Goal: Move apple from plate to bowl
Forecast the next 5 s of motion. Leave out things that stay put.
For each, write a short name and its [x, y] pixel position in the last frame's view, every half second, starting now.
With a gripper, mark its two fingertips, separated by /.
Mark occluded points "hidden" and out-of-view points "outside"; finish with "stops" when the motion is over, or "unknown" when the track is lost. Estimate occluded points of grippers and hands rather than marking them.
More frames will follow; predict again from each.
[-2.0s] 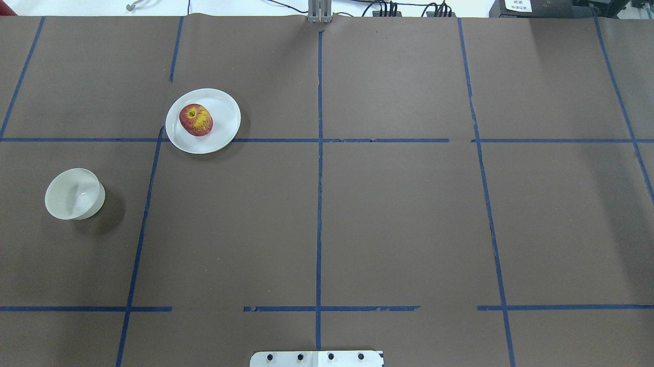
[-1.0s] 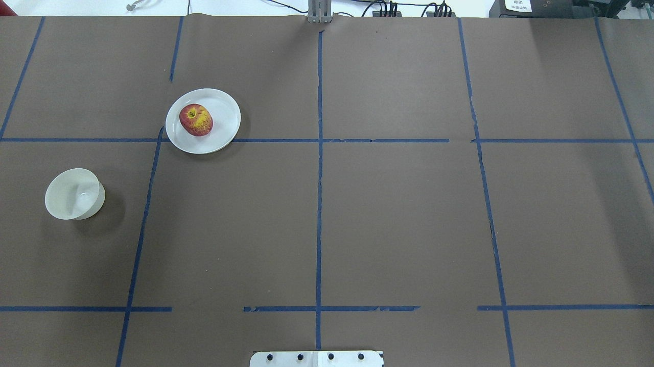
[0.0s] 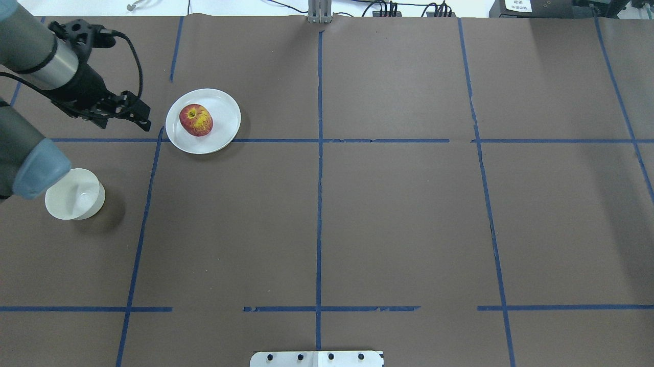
red-yellow apple: [196, 120] [196, 120] [196, 120] [196, 120] [196, 120] [196, 120] [193, 114] [157, 107] [119, 127] [81, 148] [62, 164]
robot's left gripper: [106, 123]/[146, 126] [154, 120]/[192, 121] [169, 111]/[205, 110] [170, 109]/[206, 108] [177, 114]/[211, 114] [181, 123]/[215, 122] [179, 111]/[205, 111] [147, 97]/[176, 96] [94, 127]/[124, 128] [50, 155]/[79, 157] [55, 169]/[84, 172]

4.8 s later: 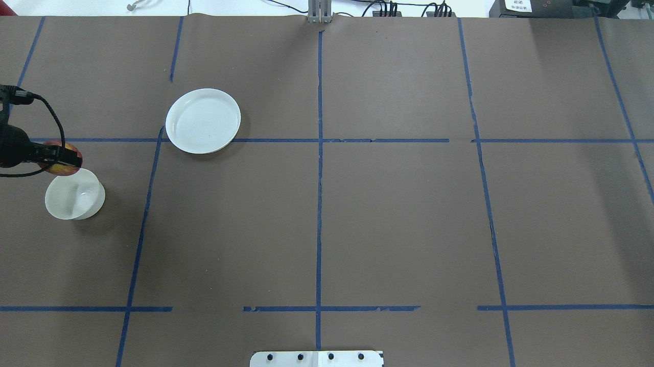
red-yellow apple: [61, 158] [63, 171] [66, 184] [72, 192] stops
robot's left gripper: [49, 160]/[78, 163] [58, 177]/[87, 181] [53, 185]/[82, 188] [50, 189]/[80, 192] [46, 187]/[86, 191] [42, 166]/[81, 172] outside/[2, 132] outside outside stops

